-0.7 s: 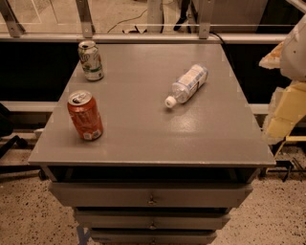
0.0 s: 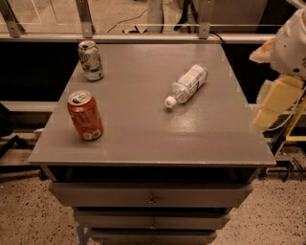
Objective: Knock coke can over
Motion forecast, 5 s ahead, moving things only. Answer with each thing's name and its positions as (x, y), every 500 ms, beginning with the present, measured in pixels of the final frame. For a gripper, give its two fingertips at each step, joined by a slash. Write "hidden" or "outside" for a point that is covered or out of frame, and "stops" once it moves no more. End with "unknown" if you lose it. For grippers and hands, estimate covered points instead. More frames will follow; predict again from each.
robot gripper: (256, 128)/(252, 57) (215, 109)/(212, 41) (174, 90)/(173, 24) (150, 85)/(149, 17) (138, 93)/(137, 29) (124, 105)/(122, 47) (113, 112)/(112, 57) (101, 118)/(102, 63) (91, 124)/(92, 70) (82, 128)/(85, 79) (75, 123)/(77, 87)

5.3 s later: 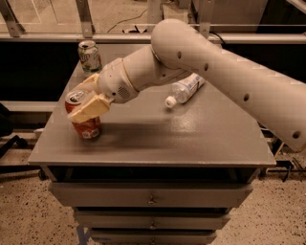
red coke can: (84, 115) (97, 107) (101, 107) (102, 111) (102, 115) (98, 117) (96, 118) (95, 118) (95, 119) (94, 120) (93, 121)
robot gripper: (71, 118)/(73, 92) (85, 111)/(84, 86) (89, 113)/(88, 89) (89, 120)/(87, 96) (88, 127)/(87, 102) (84, 133)/(82, 105) (82, 137)/(80, 105) (81, 139)/(79, 104) (81, 141)/(79, 103) (88, 143)/(81, 100) (94, 145)/(83, 97)

